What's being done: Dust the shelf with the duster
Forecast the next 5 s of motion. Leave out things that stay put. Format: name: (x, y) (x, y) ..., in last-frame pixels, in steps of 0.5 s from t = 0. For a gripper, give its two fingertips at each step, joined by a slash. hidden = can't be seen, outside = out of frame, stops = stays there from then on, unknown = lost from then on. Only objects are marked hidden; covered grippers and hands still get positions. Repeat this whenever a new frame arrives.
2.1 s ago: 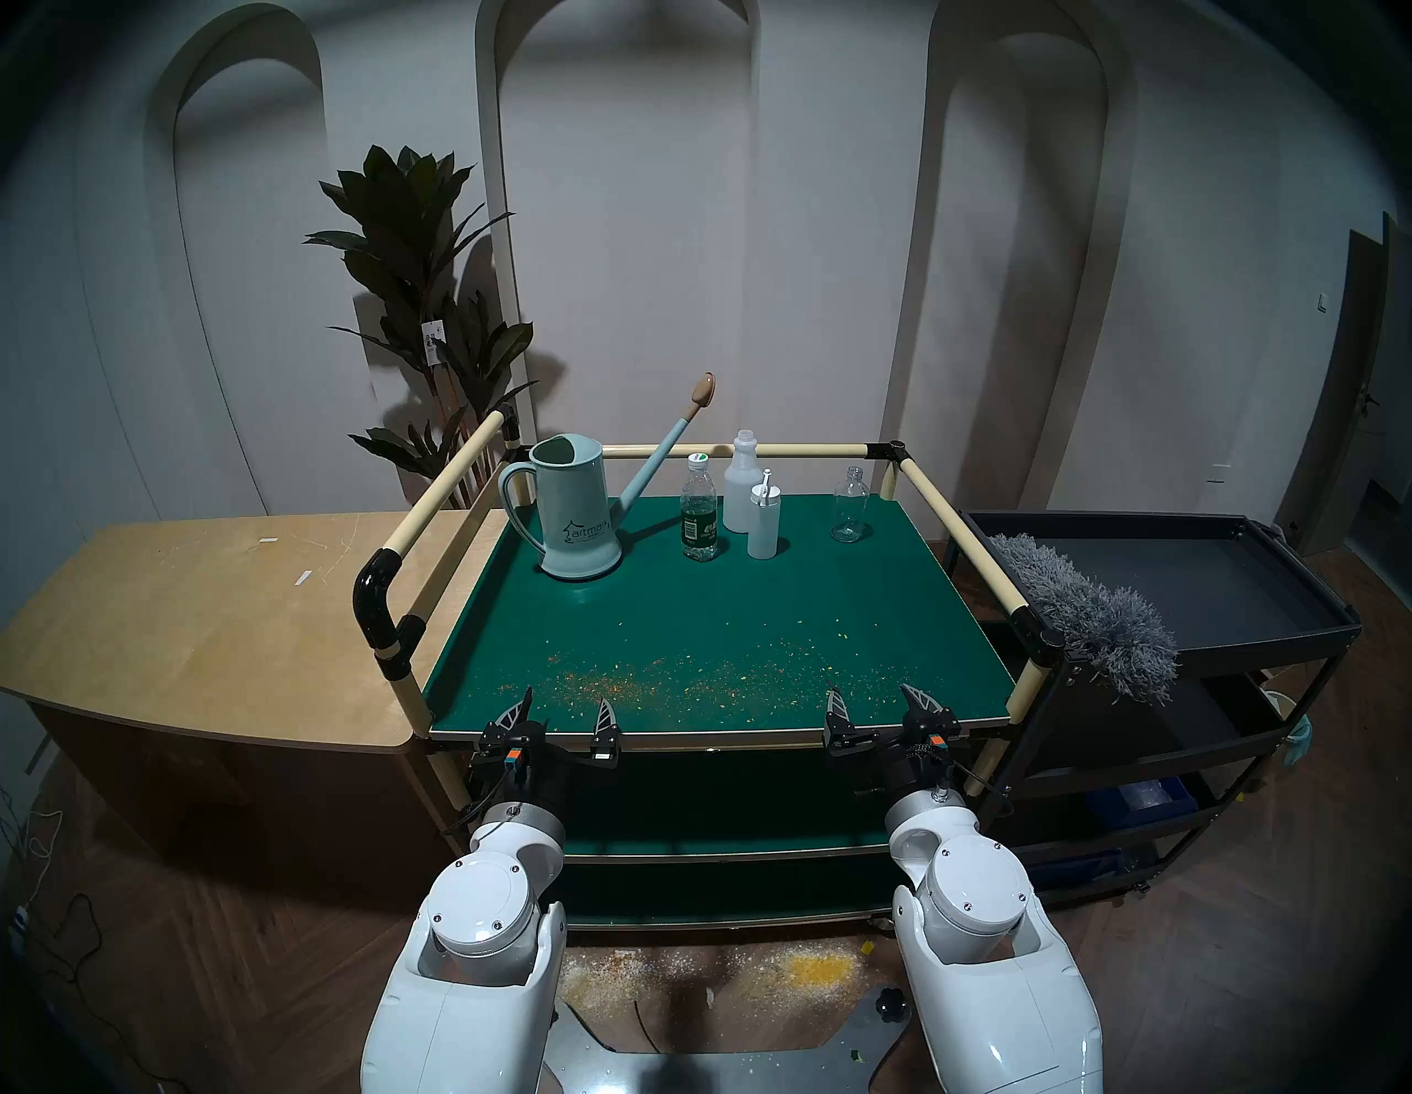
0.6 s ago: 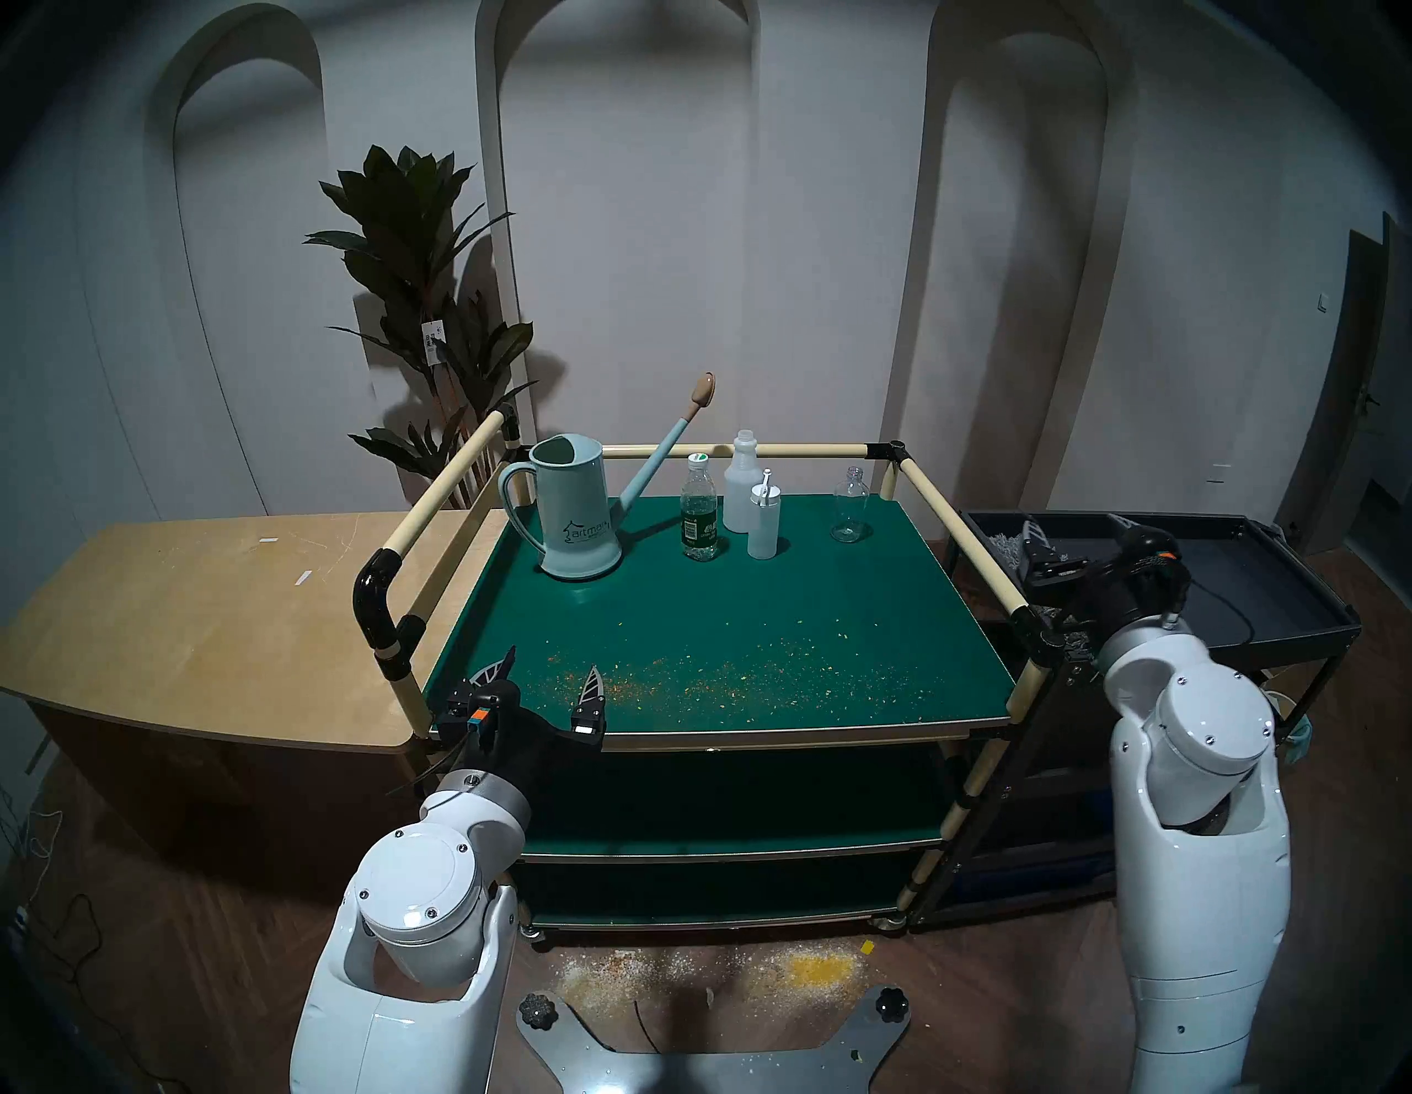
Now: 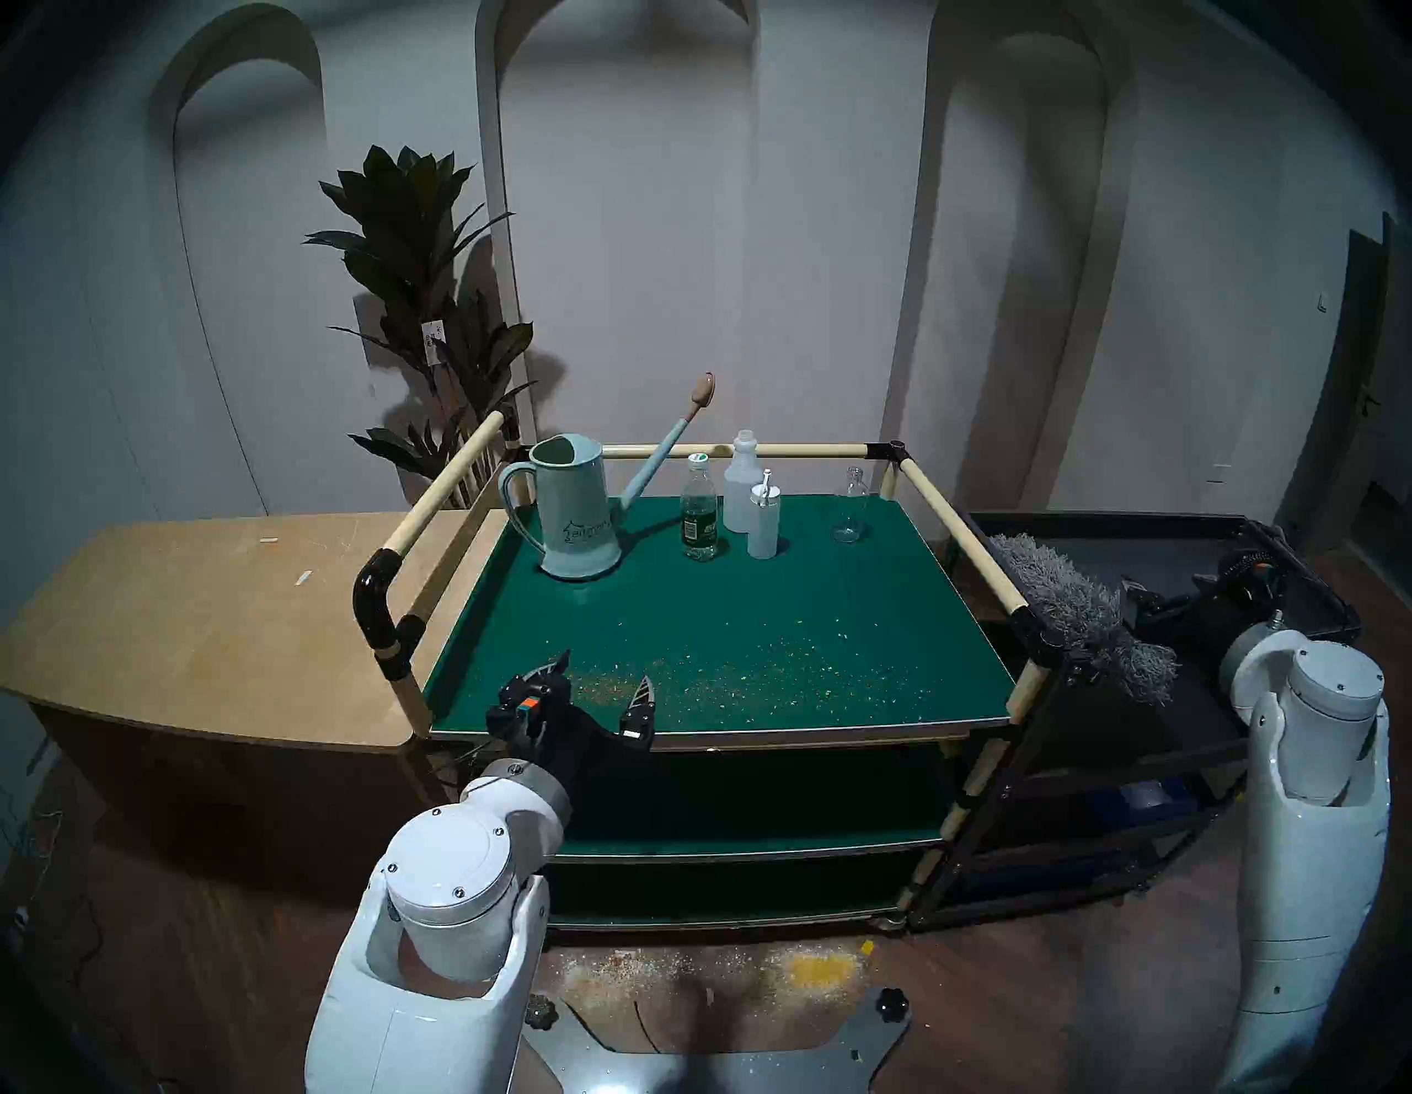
grey fluffy duster: (1086, 611) (1086, 611) (1086, 611) (1086, 611) (1081, 611) (1074, 609) (1070, 607) (1066, 604) (1061, 602) (1060, 574) (1050, 509)
robot's left gripper: (567, 666)/(639, 680) (609, 660)/(682, 675) (607, 652)/(681, 665) (599, 652)/(673, 661) (584, 651)/(659, 657) (570, 651)/(645, 657) (552, 657)/(627, 659) (541, 667)/(615, 667) (540, 668)/(614, 667) (547, 663)/(620, 664) (549, 652)/(622, 653)
robot's right gripper: (1185, 572)/(1117, 576) (1179, 621)/(1125, 621) (1139, 626)/(1093, 630) (1126, 619)/(1080, 623) (1116, 636)/(1068, 641) (1106, 638)/(1057, 645) (1087, 641)/(1069, 644) (1087, 638)/(1049, 646) (1066, 640)/(1060, 641) (1082, 619)/(1080, 619) (1089, 553)/(1086, 554)

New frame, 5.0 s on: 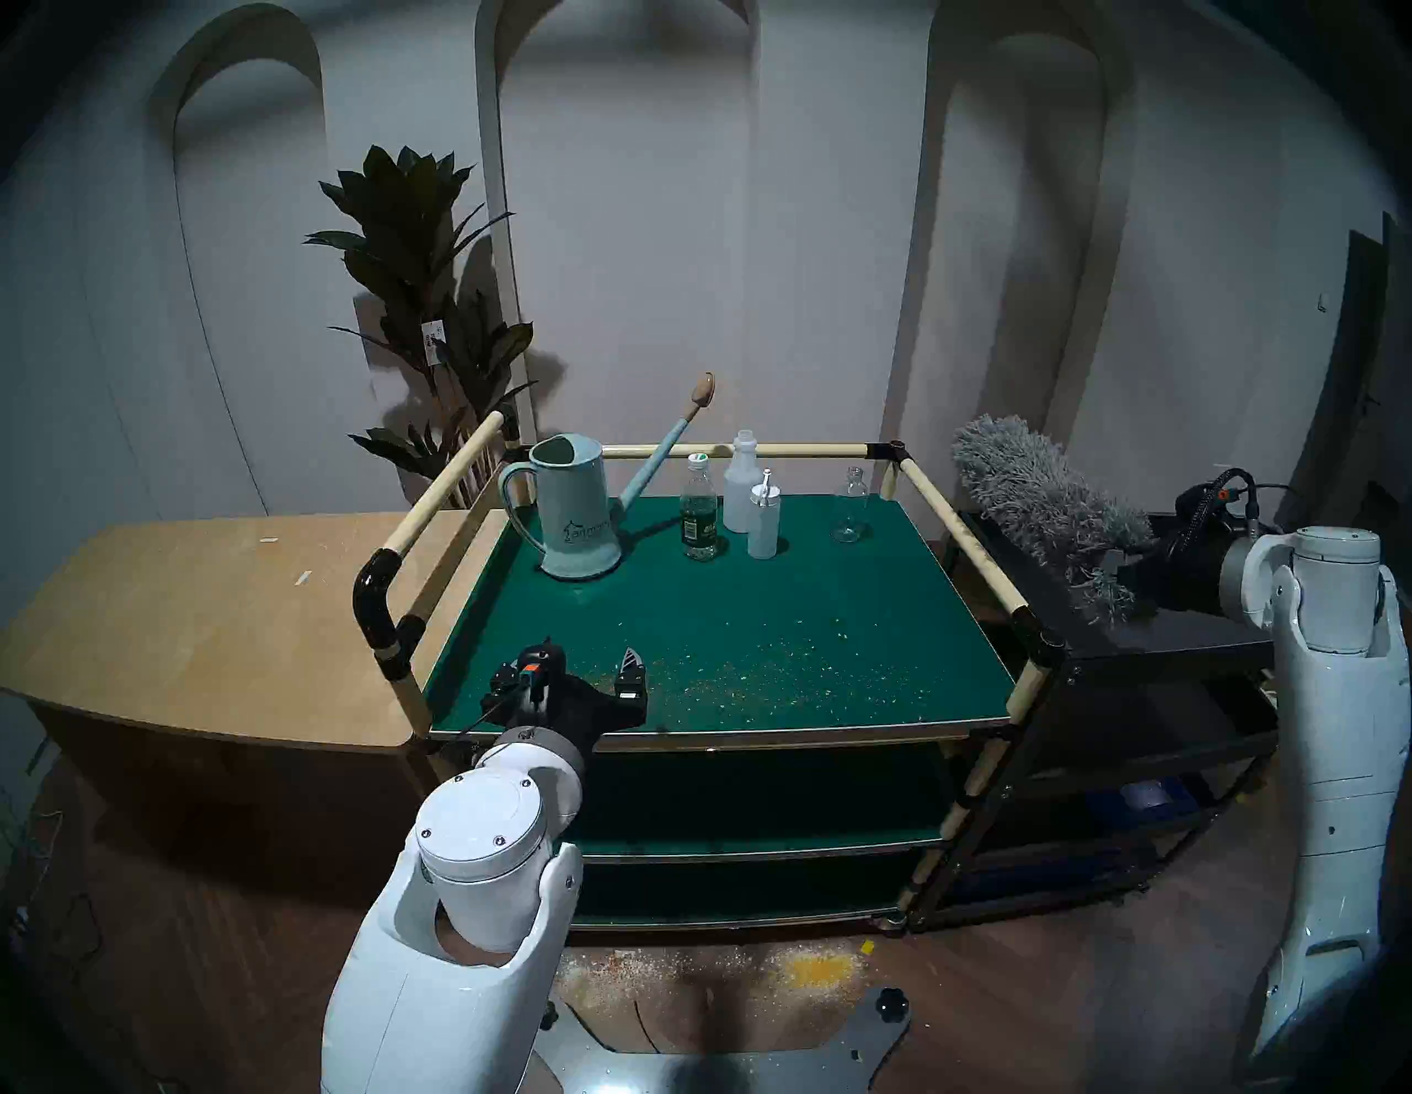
grey fluffy duster: (1050, 509) (995, 566) (940, 622) (937, 627) (935, 631) (927, 634) (894, 631) (860, 631) (827, 632) (789, 633) (753, 634)
robot's left gripper: (549, 652)/(622, 653) (508, 657)/(582, 653) (476, 673)/(550, 666) (464, 680)/(538, 673) (458, 677)/(532, 669) (451, 686)/(526, 675) (414, 701)/(491, 685) (382, 719)/(460, 699) (351, 739)/(430, 714) (326, 756)/(405, 727) (284, 781)/(363, 746)
robot's right gripper: (1089, 553)/(1086, 554) (995, 599)/(994, 600) (964, 659)/(961, 659) (961, 684)/(959, 684) (955, 705)/(953, 705) (944, 696)/(943, 696) (913, 693)/(911, 694) (884, 695)/(882, 695) (856, 693)/(854, 694) (821, 695)/(819, 696) (784, 698)/(782, 700)

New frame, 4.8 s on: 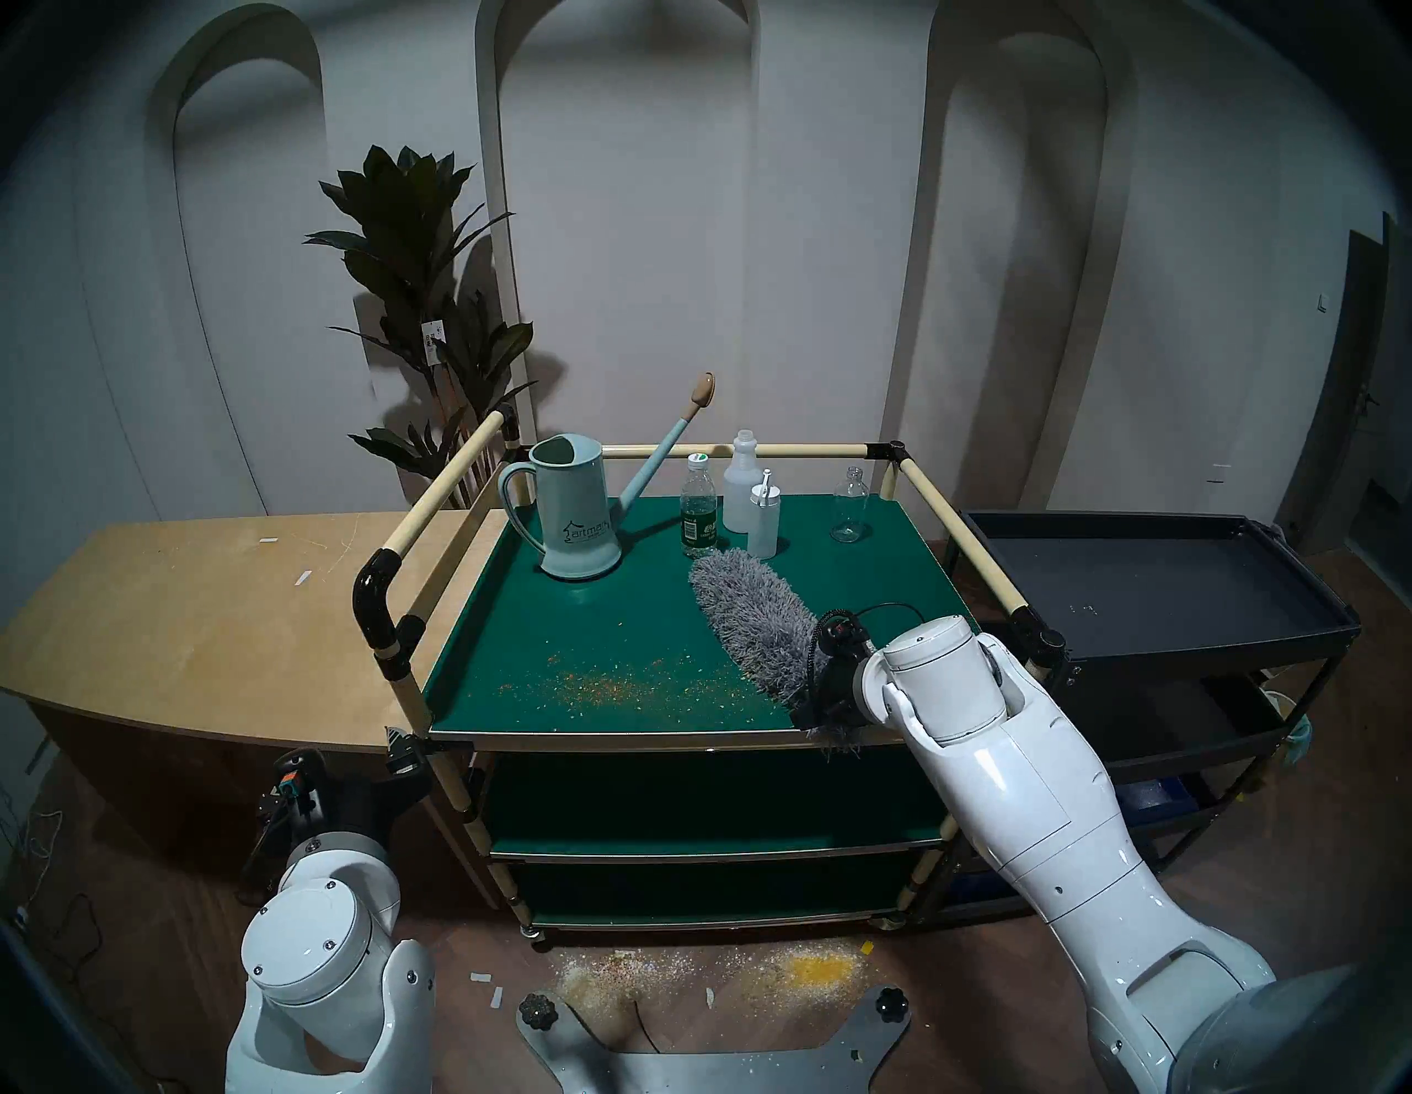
grey fluffy duster: (768, 633) (730, 636) (693, 640) (663, 647) (631, 657) (598, 668) (595, 758) (599, 867) (597, 862) (596, 792) (596, 712)
robot's left gripper: (302, 768)/(381, 736) (264, 804)/(342, 764) (243, 829)/(318, 785) (225, 848)/(297, 802) (213, 866)/(281, 817) (200, 886)/(260, 835) (196, 911)/(243, 861) (203, 925)/(246, 873) (219, 930)/(268, 874) (227, 899)/(290, 842) (230, 862)/(299, 810)
robot's right gripper: (801, 697)/(799, 698) (761, 700)/(760, 701) (734, 702)/(732, 703) (709, 707)/(707, 708) (685, 717)/(683, 719) (660, 730)/(659, 732) (644, 742)/(643, 744) (659, 883)/(659, 885) (682, 878)/(682, 880) (680, 733)/(679, 735) (699, 633)/(698, 634)

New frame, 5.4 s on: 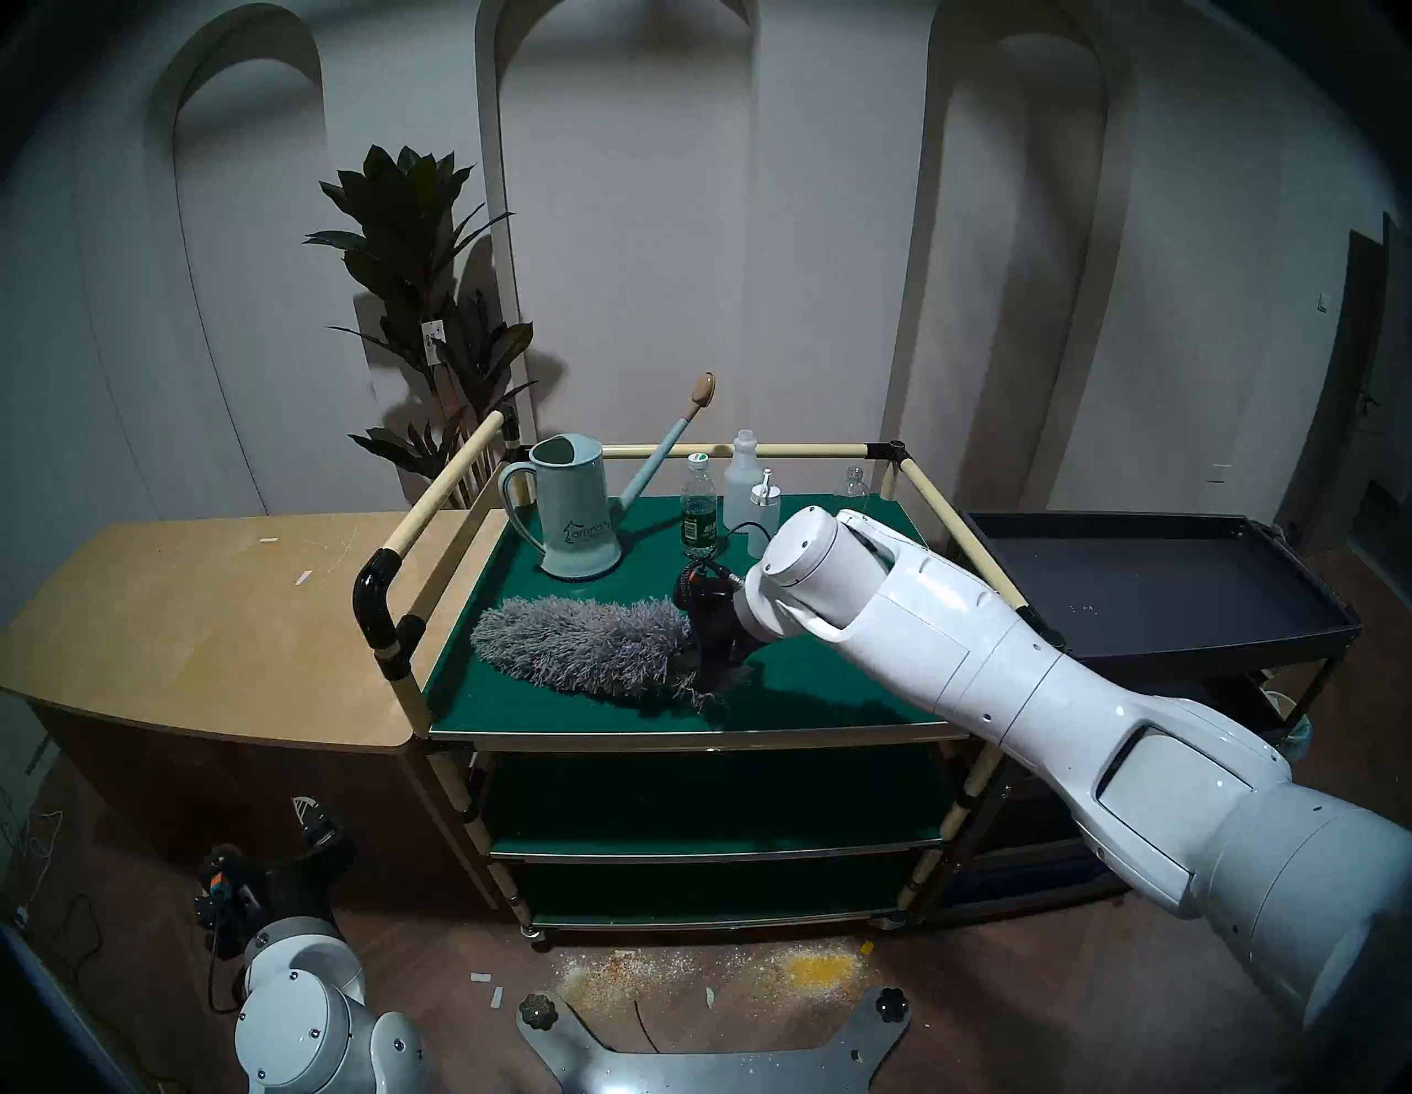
grey fluffy duster: (596, 648) (562, 693) (528, 737) (494, 781) (586, 691) (678, 601) (780, 526) (896, 474) (1028, 485) (1090, 545) (1084, 569)
robot's left gripper: (219, 861)/(285, 810) (205, 867)/(263, 814) (217, 863)/(275, 809) (235, 875)/(295, 820) (262, 852)/(330, 800) (265, 797)/(340, 751) (263, 724)/(345, 685) (308, 629)/(396, 598) (401, 574)/(489, 557) (468, 550)/(554, 547) (515, 552)/(595, 561)
robot's right gripper: (664, 661)/(664, 663) (622, 695)/(622, 697) (604, 732)/(604, 734) (608, 760)/(609, 762) (656, 684)/(656, 686) (762, 616)/(762, 617) (831, 543)/(830, 544) (954, 515)/(952, 516) (1077, 526)/(1075, 527) (1140, 582)/(1139, 582) (1137, 647)/(1136, 647)

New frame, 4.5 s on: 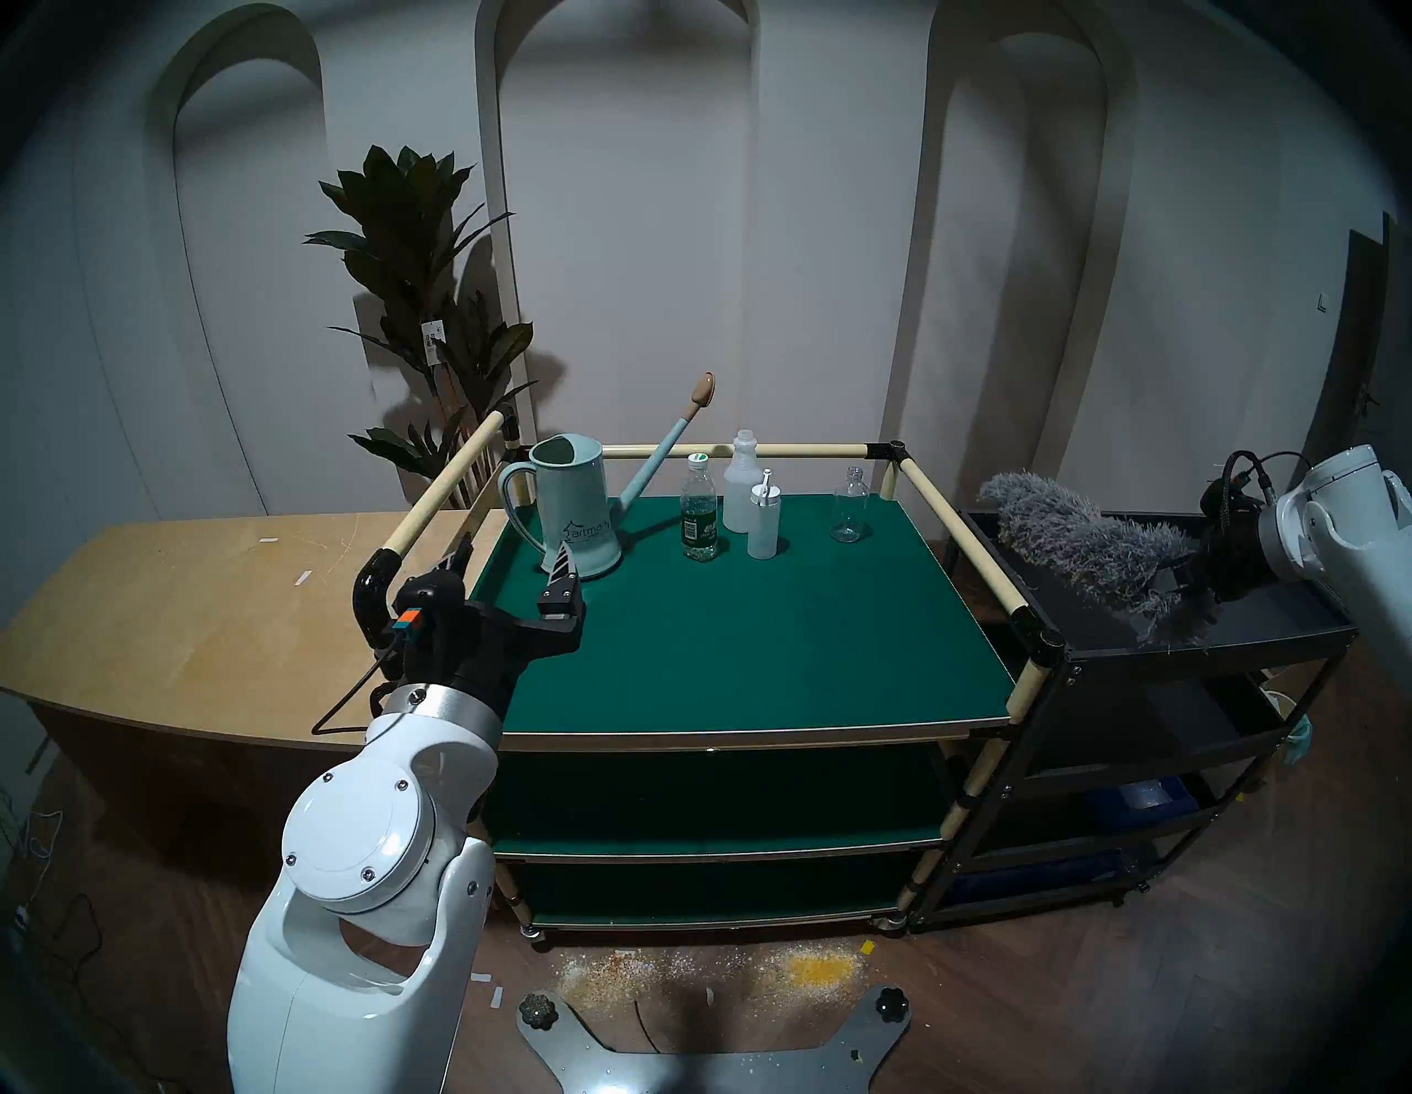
grey fluffy duster: (1090, 545) (1084, 569) (1079, 593) (1076, 591) (1074, 583) (1068, 587) (1059, 600) stops
robot's left gripper: (468, 550)/(554, 547) (515, 552)/(595, 561) (542, 542)/(617, 557) (547, 537)/(619, 553) (541, 531)/(612, 547) (534, 528)/(606, 542) (539, 529)/(612, 543) (549, 530)/(620, 545) (510, 524)/(580, 532) (500, 522)/(570, 529) (532, 543)/(598, 553)
robot's right gripper: (1140, 582)/(1139, 582) (1137, 647)/(1136, 647) (1130, 648)/(1128, 648) (1113, 634)/(1112, 634) (1096, 622)/(1094, 622) (1086, 635)/(1084, 635) (1097, 622)/(1068, 626) (1125, 578)/(1072, 584) (1098, 521)/(1048, 524) (985, 552)/(935, 550) (933, 573)/(878, 568)

